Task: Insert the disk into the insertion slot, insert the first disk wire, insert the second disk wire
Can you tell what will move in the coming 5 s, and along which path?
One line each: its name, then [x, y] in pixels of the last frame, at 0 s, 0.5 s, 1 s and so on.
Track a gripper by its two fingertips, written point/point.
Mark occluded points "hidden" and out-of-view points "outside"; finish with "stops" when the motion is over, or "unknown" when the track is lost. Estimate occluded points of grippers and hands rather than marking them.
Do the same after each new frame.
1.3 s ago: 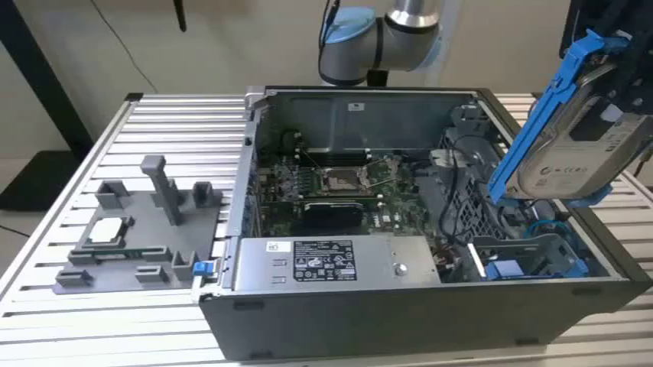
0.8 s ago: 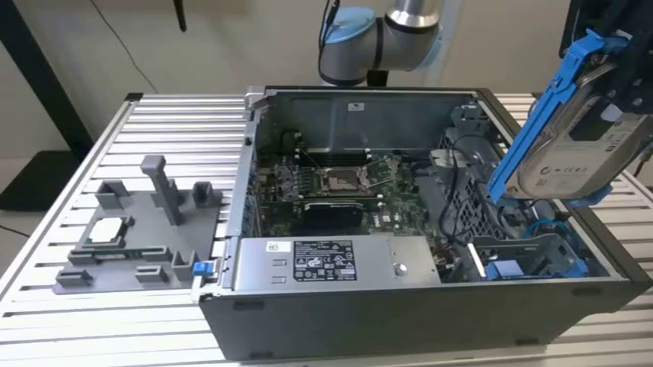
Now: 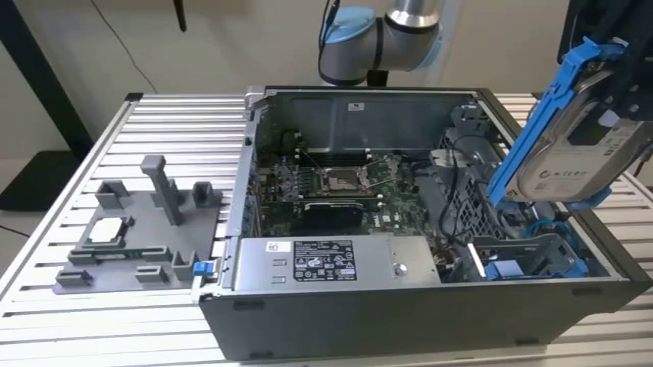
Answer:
hard disk in blue caddy: [576, 134] [574, 139] [571, 144] [568, 149] [565, 154] [562, 160] [557, 167] [553, 173] [549, 181] [546, 187] [543, 193]
gripper: [572, 133]/[572, 133] [568, 139]/[568, 139] [565, 144]/[565, 144] [563, 148]/[563, 148] [560, 153]/[560, 153] [559, 160]/[559, 160] [558, 165]/[558, 165] [555, 171]/[555, 171] [552, 177]/[552, 177] [551, 184]/[551, 184] [548, 190]/[548, 190]

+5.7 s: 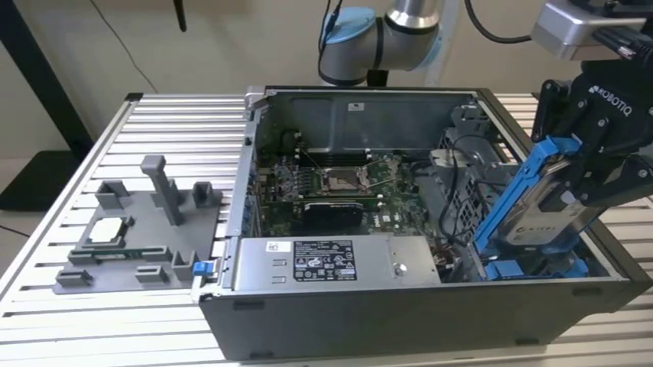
hard disk in blue caddy: [537, 203] [535, 208] [532, 213] [529, 218] [523, 234] [513, 266] stops
gripper: [543, 199]/[543, 199] [542, 203]/[542, 203] [538, 209]/[538, 209] [534, 215]/[534, 215] [532, 218]/[532, 218] [519, 179]/[564, 242] [522, 172]/[567, 236] [519, 166]/[563, 228] [518, 161]/[559, 221] [515, 161]/[555, 220] [515, 160]/[554, 218]

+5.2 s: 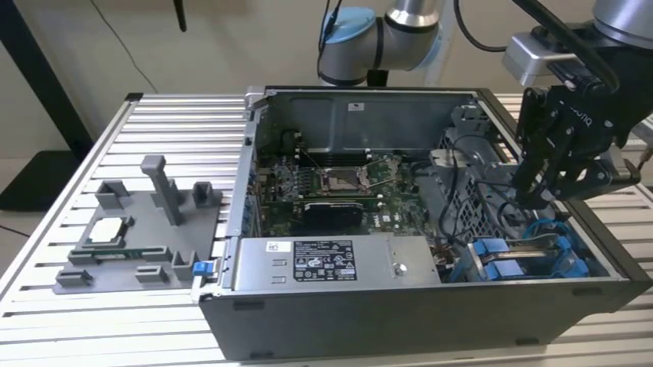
black disk cable: [503, 203] [503, 203] [503, 202] [503, 202] [506, 200] [509, 200] [512, 200] stops
gripper: [515, 160]/[554, 218] [527, 194]/[527, 194] [525, 193]/[525, 193] [526, 193]/[526, 193] [533, 196]/[533, 196] [539, 200]/[539, 200] [546, 205]/[546, 205] [552, 209]/[552, 209] stops

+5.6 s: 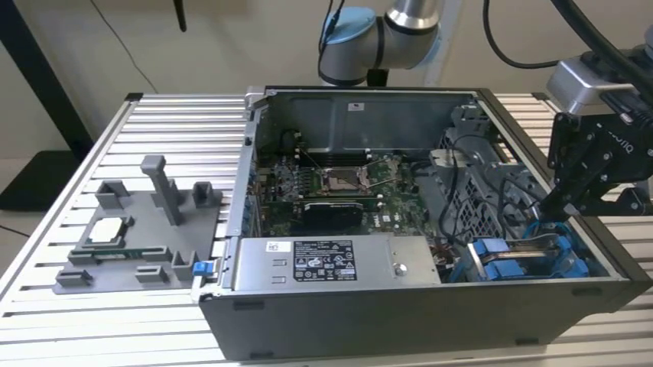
gripper: [552, 213]/[552, 213] [553, 216]/[553, 216] [550, 220]/[550, 220] [547, 223]/[547, 223] [545, 223]/[545, 223] [545, 225]/[545, 225] [545, 226]/[545, 226] [544, 226]/[544, 226] [543, 229]/[543, 229] stops

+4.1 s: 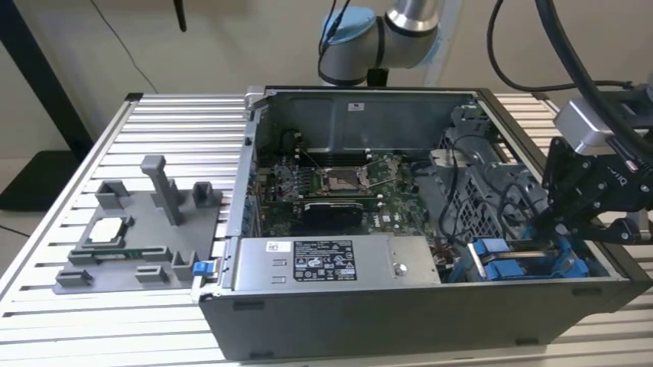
gripper: [543, 229]/[543, 229] [544, 232]/[544, 232] [544, 233]/[544, 233] [543, 234]/[543, 234] [543, 234]/[543, 234] [541, 236]/[541, 236] [540, 238]/[540, 238] [533, 200]/[567, 265] [540, 189]/[577, 254] [546, 182]/[584, 248] [548, 179]/[586, 244]

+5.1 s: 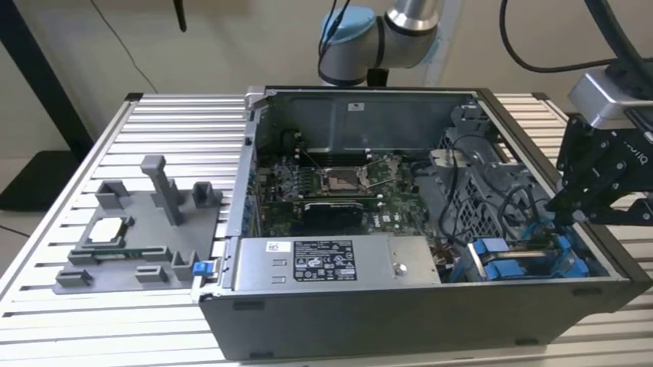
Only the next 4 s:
gripper: [548, 179]/[587, 243] [551, 175]/[590, 239] [553, 174]/[592, 237] [554, 174]/[593, 237] [555, 174]/[595, 237] [557, 175]/[597, 237] [557, 177]/[596, 239] [554, 178]/[592, 241] [561, 209]/[561, 209]

